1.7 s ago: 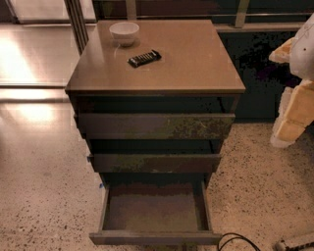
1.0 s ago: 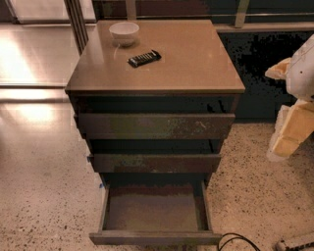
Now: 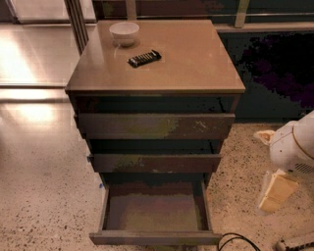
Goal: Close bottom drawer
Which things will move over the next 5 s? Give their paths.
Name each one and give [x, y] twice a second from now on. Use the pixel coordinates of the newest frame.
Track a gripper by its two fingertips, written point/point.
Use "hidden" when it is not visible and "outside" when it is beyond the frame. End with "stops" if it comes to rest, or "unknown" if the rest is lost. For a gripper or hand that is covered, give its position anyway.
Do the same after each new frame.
robot gripper: [255, 135]/[261, 212] [245, 151]/[248, 225] [235, 167]/[234, 238] [225, 183]/[223, 247] [213, 198]/[216, 249] [215, 204]/[218, 249] [208, 222]/[213, 249] [196, 244]/[202, 249] [192, 247]/[195, 249] [193, 243]/[194, 249] [199, 240]/[200, 246]

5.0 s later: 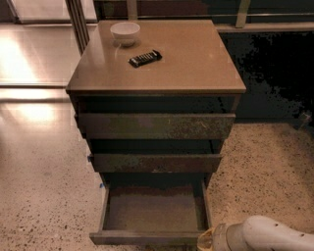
gray drawer: [156, 210] [156, 210] [156, 210] [156, 210] [156, 210] [156, 210] [156, 210] [156, 210] [156, 210] [156, 207] [156, 202]
robot gripper: [199, 240]/[200, 246] [198, 241]/[199, 247] [195, 246]/[196, 249] [191, 249]/[192, 249] [188, 249]/[190, 249] [183, 242]/[183, 247] [182, 242]/[182, 247] [182, 242]/[181, 247] [180, 240]/[180, 245] [179, 235]/[179, 240] [179, 228]/[179, 232]

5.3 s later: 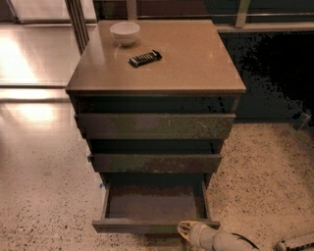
gray drawer: [156, 200] [156, 200] [156, 200] [156, 197] [156, 190] [156, 190] [156, 190] [156, 185] [156, 181] [156, 178] [156, 177]
robot gripper: [180, 224]/[179, 228] [175, 226]/[174, 231] [176, 227]/[175, 231] [177, 223]/[176, 228] [181, 214]/[180, 218] [179, 215]/[178, 219] [176, 211]/[175, 216] [175, 205]/[173, 209] [173, 199]/[172, 203] [172, 195]/[171, 199] [172, 194]/[171, 198]

